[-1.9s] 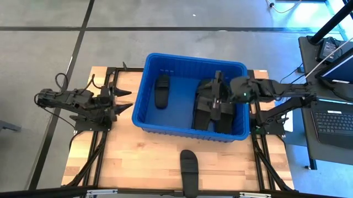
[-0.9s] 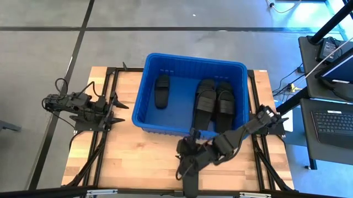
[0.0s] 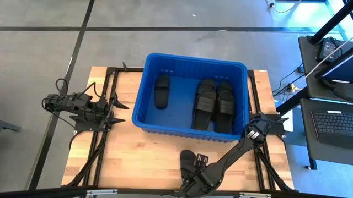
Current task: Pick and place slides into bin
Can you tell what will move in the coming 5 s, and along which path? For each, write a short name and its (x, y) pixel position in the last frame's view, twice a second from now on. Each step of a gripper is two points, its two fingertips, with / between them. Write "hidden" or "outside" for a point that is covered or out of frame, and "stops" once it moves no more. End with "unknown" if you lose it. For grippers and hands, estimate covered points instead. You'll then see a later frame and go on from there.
black slide sandal: (189, 174) (187, 172) (187, 173) (186, 175) (179, 167) (170, 124) (170, 94) (174, 87) (175, 86) stops
left gripper: (126, 120)/(130, 109) (126, 120)/(130, 109) (126, 120)/(130, 109) (126, 120)/(130, 109) (126, 120)/(130, 109) (127, 120)/(130, 109) (128, 117)/(130, 106) (129, 113)/(130, 102) stops
right gripper: (191, 176)/(180, 171) (188, 170)/(179, 166) (187, 170)/(180, 167) (186, 170)/(182, 168) (177, 161)/(175, 159) (167, 121)/(166, 118) (168, 93)/(168, 89) (172, 86)/(171, 82) (173, 85)/(173, 81) stops

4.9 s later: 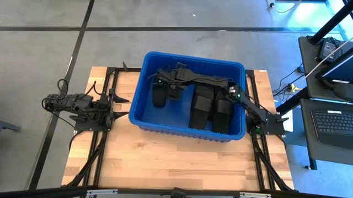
black slide sandal: (175, 84) (175, 85) (175, 86) (175, 84) (175, 85) (173, 87) (172, 90) stops
right gripper: (174, 83)/(173, 80) (174, 83)/(173, 80) (173, 83)/(173, 80) (174, 83)/(173, 79) (174, 83)/(173, 80) (173, 84)/(172, 81) (172, 86)/(172, 82) (172, 86)/(172, 83) (172, 87)/(172, 82) (171, 89)/(172, 80) (167, 91)/(171, 78)

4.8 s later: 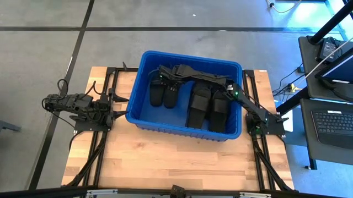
left gripper: (128, 112)/(130, 100) (128, 112)/(130, 100) (128, 110)/(129, 99) (124, 94)/(120, 85) (122, 87)/(115, 78) (123, 86)/(117, 77) (128, 77)/(120, 68) (116, 57)/(103, 53) (102, 60)/(90, 57) (106, 68)/(102, 64) (102, 68)/(99, 65)
right gripper: (169, 90)/(172, 78) (165, 94)/(169, 79) (171, 106)/(175, 89) (201, 101)/(204, 83) (223, 83)/(228, 71) (239, 83)/(244, 73) (242, 85)/(247, 76) stops

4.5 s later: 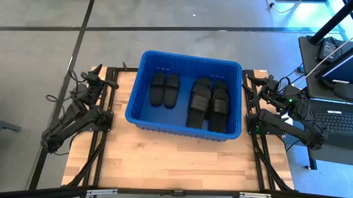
left gripper: (106, 68)/(102, 64) (102, 68)/(99, 65) (98, 67)/(97, 66) stops
right gripper: (242, 85)/(248, 75) (241, 83)/(247, 75) (240, 82)/(247, 74) (245, 79)/(251, 73) (254, 74)/(257, 72) (262, 71)/(263, 70) stops

